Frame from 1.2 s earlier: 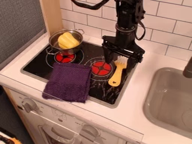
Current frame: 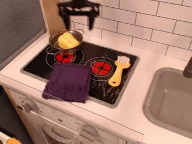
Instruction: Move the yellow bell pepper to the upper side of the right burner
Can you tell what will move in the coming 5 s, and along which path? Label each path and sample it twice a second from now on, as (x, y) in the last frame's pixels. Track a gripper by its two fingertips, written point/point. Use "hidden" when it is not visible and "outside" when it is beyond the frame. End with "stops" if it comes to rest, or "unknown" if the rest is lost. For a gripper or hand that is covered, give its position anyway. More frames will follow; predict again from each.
yellow bell pepper: (68, 41) (68, 41) (67, 40) (67, 40) (67, 39) (67, 39) (67, 39) (66, 40) (65, 41) (67, 41) (71, 45)
black robot gripper: (68, 30)/(90, 30) (54, 34)/(76, 33) (52, 41)/(72, 39) (52, 39)/(71, 36) (52, 36)/(71, 32) (54, 34)/(72, 30) (57, 39)/(72, 35) (60, 44)/(74, 39) (64, 47)/(79, 42) (63, 49)/(79, 46) (64, 52)/(81, 51)

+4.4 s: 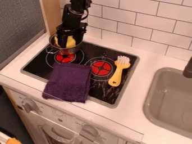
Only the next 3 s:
yellow bell pepper: (66, 40) (70, 44) (74, 49) (85, 51) (99, 52) (111, 53) (111, 53)
black robot gripper: (63, 48)/(78, 44) (64, 51)/(81, 50) (65, 55)/(84, 55) (73, 53)/(93, 55) (85, 48)/(105, 52) (95, 45)/(116, 49) (94, 45)/(115, 49)

